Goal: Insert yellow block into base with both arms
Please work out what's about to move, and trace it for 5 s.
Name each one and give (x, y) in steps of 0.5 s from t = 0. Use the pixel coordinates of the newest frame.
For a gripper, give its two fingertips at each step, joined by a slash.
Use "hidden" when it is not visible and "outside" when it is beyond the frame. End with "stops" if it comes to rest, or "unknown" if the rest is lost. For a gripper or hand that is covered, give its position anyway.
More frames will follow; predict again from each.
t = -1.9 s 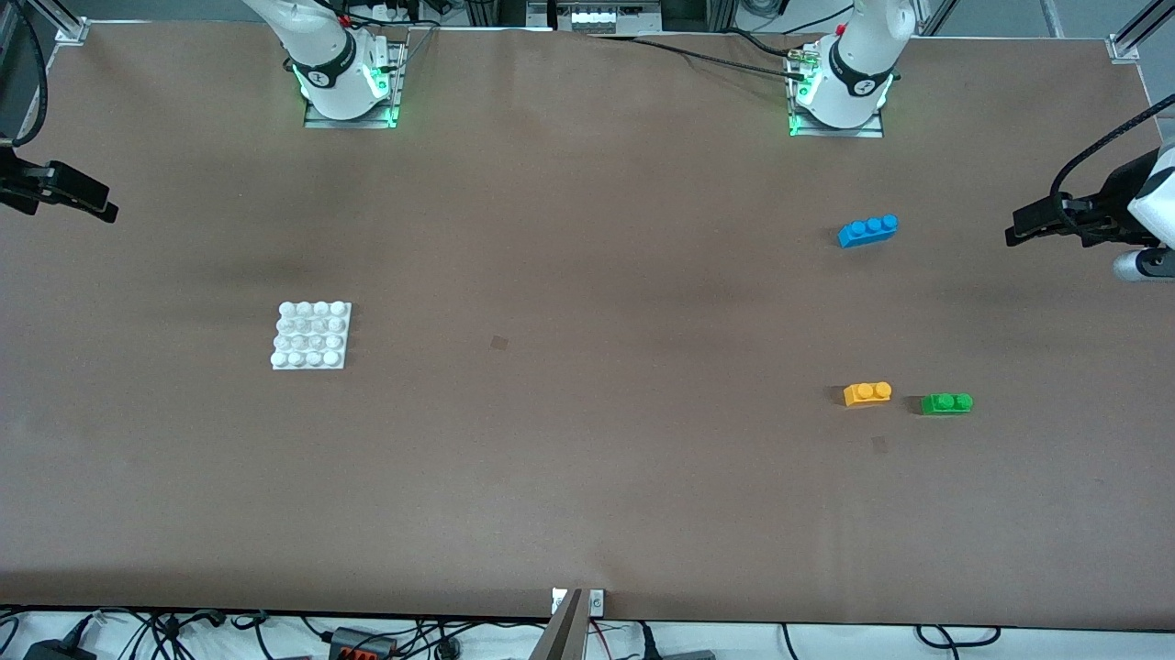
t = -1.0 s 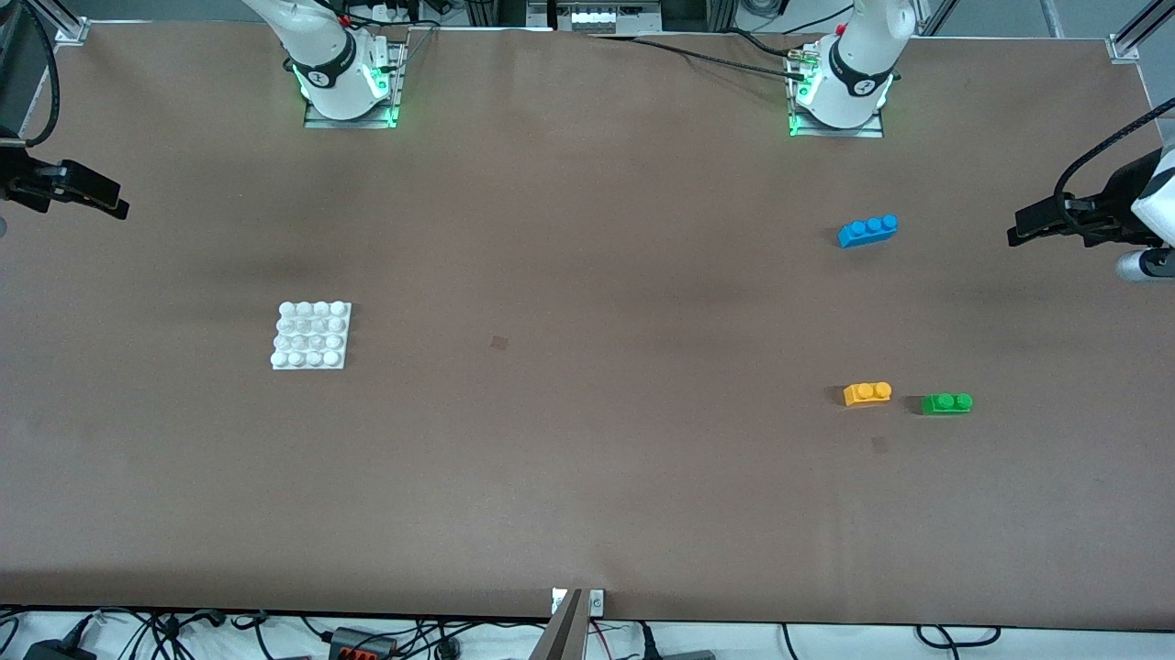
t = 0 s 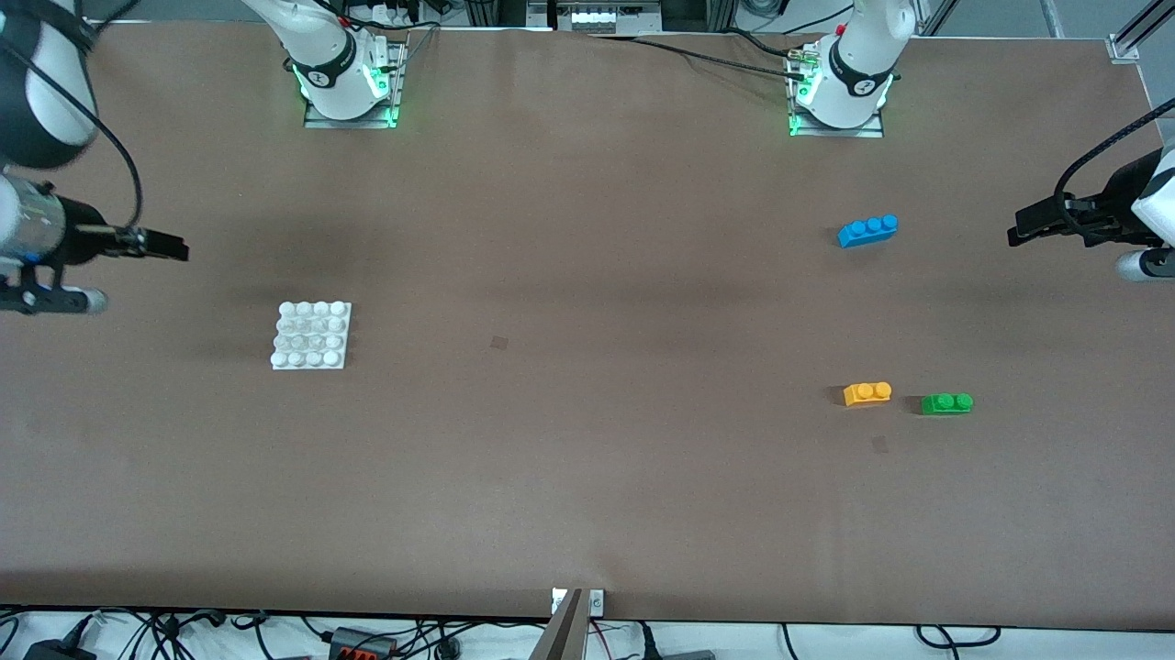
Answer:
white studded base plate: (312, 335) (312, 335) (312, 335) (313, 335) (314, 335) (314, 335) (314, 335) (342, 332) (409, 326) (487, 321) (539, 321)
robot's left gripper: (1011, 243)/(1080, 244) (1011, 243)/(1080, 244) (1011, 243)/(1080, 244) (1011, 243)/(1080, 244) (1011, 243)/(1080, 244) (1011, 243)/(1080, 244) (1009, 243)/(1078, 244) (1000, 268)/(1068, 270) (929, 348)/(985, 349) (869, 385)/(917, 386) (851, 395)/(900, 399)
robot's right gripper: (122, 253)/(185, 256) (208, 311)/(259, 314) (254, 331)/(294, 333) (264, 334)/(303, 336) (275, 339)/(314, 339) (275, 339)/(312, 339) (275, 339)/(305, 338) (287, 338)/(314, 336) (369, 331)/(397, 329) (453, 326)/(479, 324) (517, 326)/(541, 326)

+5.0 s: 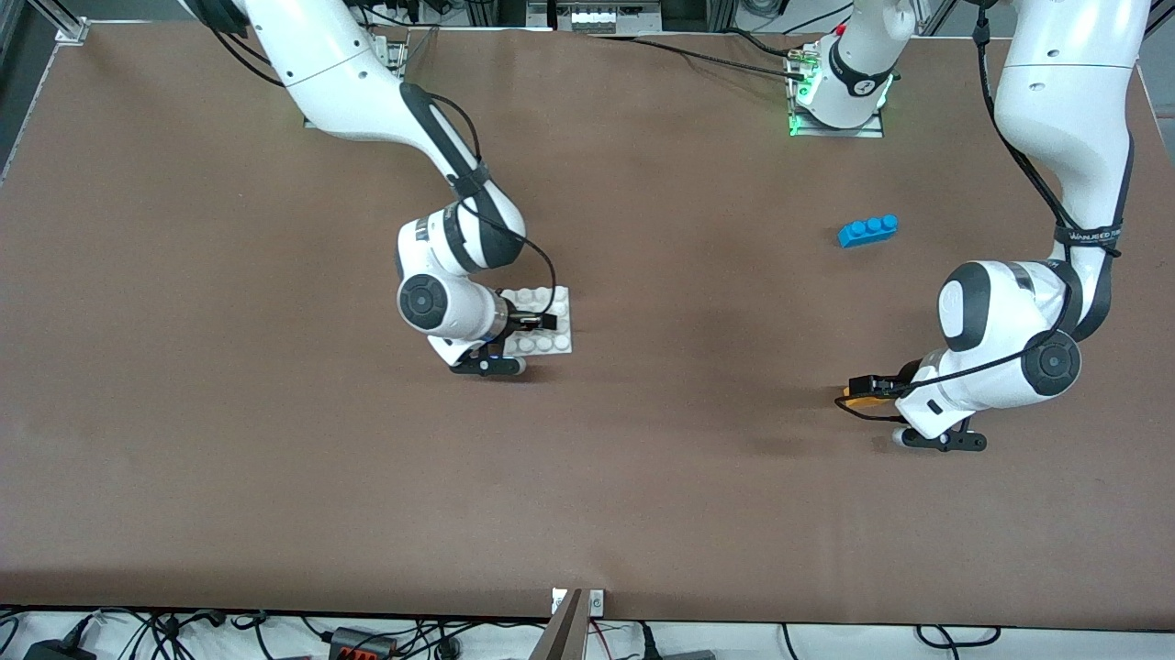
white studded base plate: (536, 321) (570, 318) (600, 316) (617, 315) stops
yellow block: (867, 394) (867, 394) (867, 394) (867, 394) (867, 394) (869, 394) (871, 393) (870, 389) (833, 375) (752, 353) (671, 332)
robot's left gripper: (851, 395)/(900, 398) (855, 395)/(904, 399) (848, 395)/(896, 398) (846, 393)/(894, 397) (848, 393)/(890, 396) (850, 393)/(888, 396) (854, 393)/(890, 395) (854, 391)/(888, 393) (828, 374)/(863, 375) (729, 352)/(763, 342) (649, 336)/(681, 321)
robot's right gripper: (513, 326)/(537, 326) (550, 321)/(575, 323) (578, 321)/(602, 321) (594, 319)/(619, 319) (613, 326)/(641, 324) (524, 333)/(571, 331) (366, 320)/(425, 313) (194, 284)/(263, 272) (116, 235)/(186, 231) (58, 207)/(132, 207) (62, 188)/(136, 188)

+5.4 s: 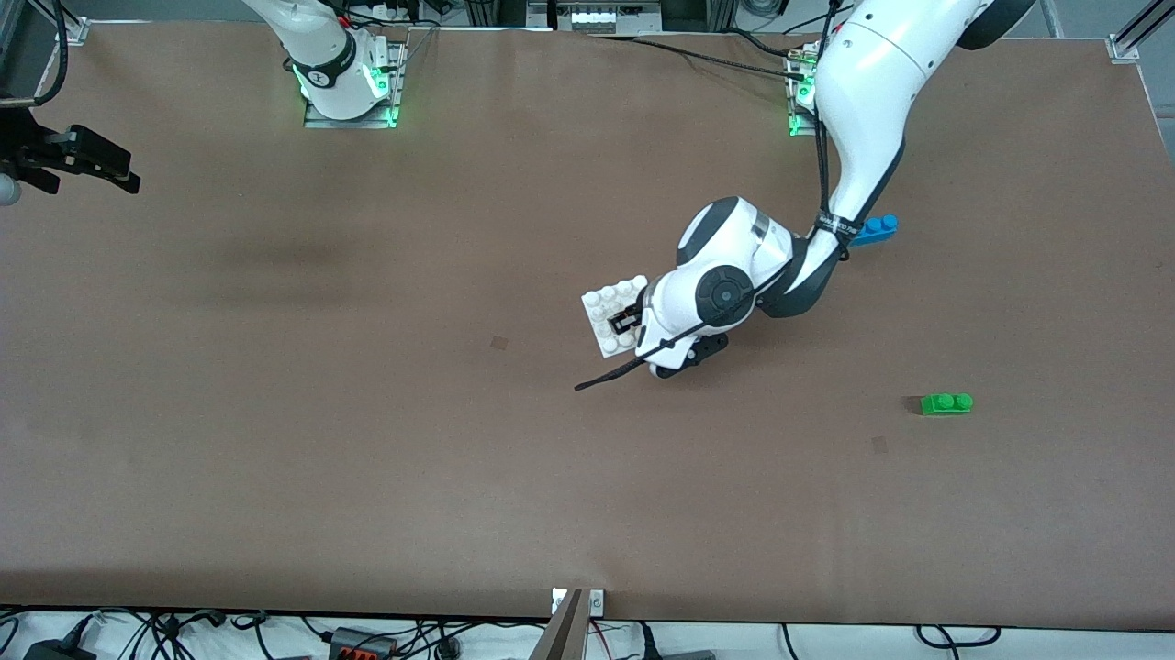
yellow block: (632, 319) (628, 316) (624, 313) (621, 312) (621, 311) (621, 310) (621, 308) (621, 308) stops
robot's right gripper: (59, 187)/(133, 187) (50, 215)/(124, 216) (45, 218)/(119, 219) stops

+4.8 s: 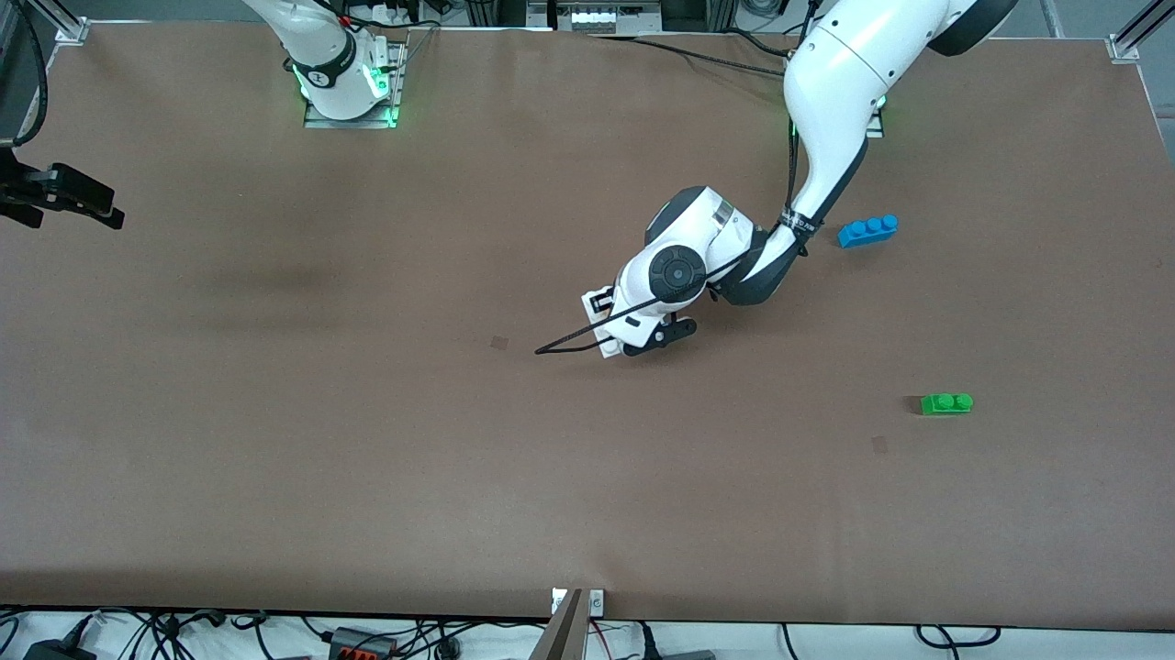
robot's left gripper: (601, 302)/(633, 291) (605, 304)/(636, 292) (603, 308)/(634, 296) (603, 308)/(634, 297) (603, 309)/(633, 297) (602, 308)/(633, 297) (595, 304)/(628, 293) (617, 309)/(664, 291) (753, 340)/(806, 321) (921, 334)/(981, 327) (972, 280)/(1040, 273)

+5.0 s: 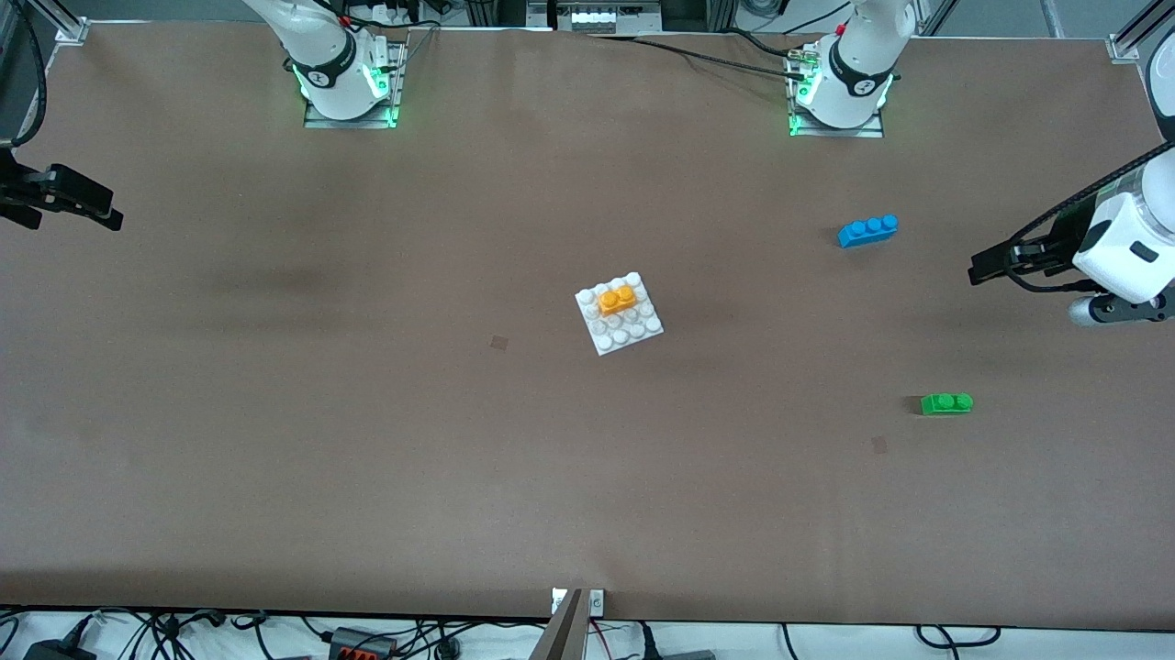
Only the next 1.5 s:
robot's left gripper: (972, 281)/(1039, 274) (977, 276)/(1047, 277) (1006, 280)/(1078, 275) (987, 270)/(1061, 270)

